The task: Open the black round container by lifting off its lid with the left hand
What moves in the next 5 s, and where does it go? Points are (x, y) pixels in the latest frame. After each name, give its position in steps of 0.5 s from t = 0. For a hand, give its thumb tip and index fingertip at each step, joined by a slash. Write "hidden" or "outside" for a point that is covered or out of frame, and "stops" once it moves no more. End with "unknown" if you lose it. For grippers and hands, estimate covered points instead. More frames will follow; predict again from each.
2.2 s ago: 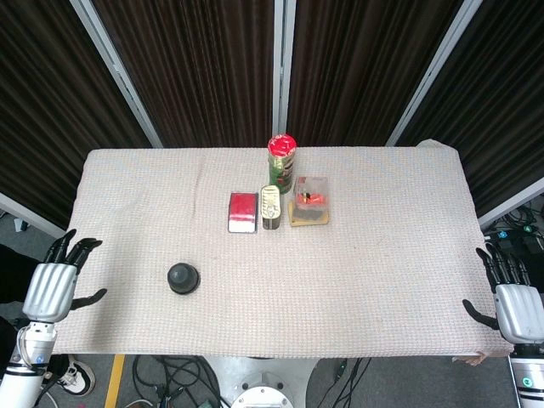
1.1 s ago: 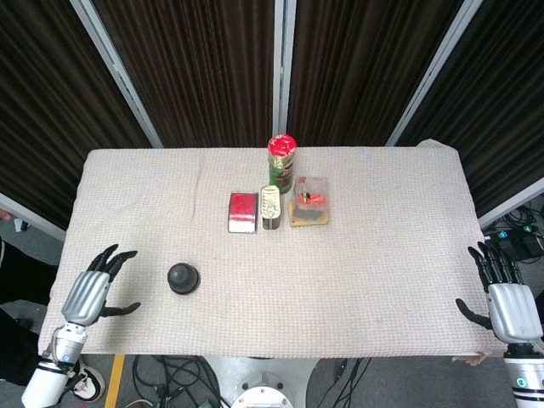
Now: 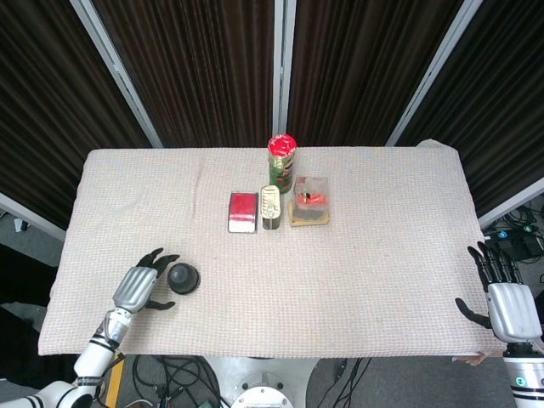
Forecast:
black dome-shaped lid: (182, 277) (182, 277) (182, 277) (182, 277) (182, 277) (182, 277) (182, 276) (179, 270) (174, 237) (181, 220) (189, 213)
black round base with white dice: (184, 280) (184, 280) (184, 280) (184, 280) (184, 280) (184, 280) (184, 279) (182, 273) (177, 239) (184, 221) (192, 215)
left robot hand: (174, 303)/(179, 256) (182, 301)/(187, 255) (185, 301)/(191, 254) (186, 300)/(193, 255) (187, 300)/(194, 255) (187, 299)/(193, 253) (187, 295)/(192, 254) (185, 290)/(189, 256) (180, 259)/(185, 222) (188, 242)/(193, 204) (195, 235)/(200, 196)

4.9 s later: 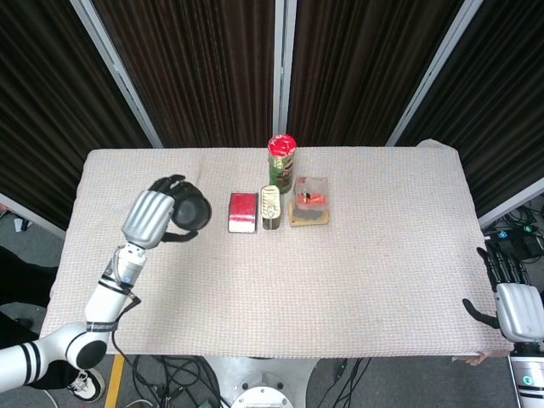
black dome-shaped lid: (190, 211) (185, 221) (197, 237) (243, 259) (160, 195) (252, 280) (208, 245) (219, 260) (206, 241) (235, 276) (179, 228)
black round base with white dice: (193, 212) (187, 224) (198, 241) (244, 259) (162, 197) (253, 282) (209, 246) (220, 261) (207, 243) (235, 278) (181, 230)
left robot hand: (196, 233)/(201, 194) (189, 242)/(196, 206) (196, 258)/(208, 223) (239, 278)/(258, 243) (163, 214)/(167, 179) (248, 301)/(267, 265) (206, 264)/(221, 229) (215, 279)/(232, 244) (205, 261)/(217, 226) (232, 297)/(249, 261) (178, 248)/(189, 212)

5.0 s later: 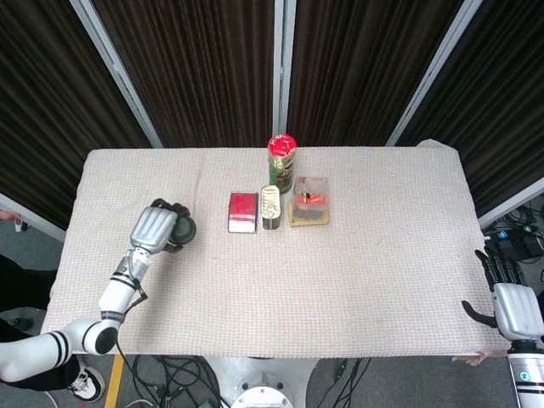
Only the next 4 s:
black dome-shaped lid: (179, 228) (212, 263) (203, 258) (203, 263) (204, 261) (207, 262) (199, 246) (179, 236) (174, 236)
black round base with white dice: (181, 230) (212, 264) (205, 260) (206, 263) stops
left robot hand: (178, 248)/(189, 212) (212, 282)/(223, 248) (204, 277)/(212, 244) (203, 280)/(218, 237) (201, 280)/(215, 235) (202, 279)/(216, 236) (194, 263)/(207, 219) (174, 248)/(182, 201) (144, 250)/(145, 201)

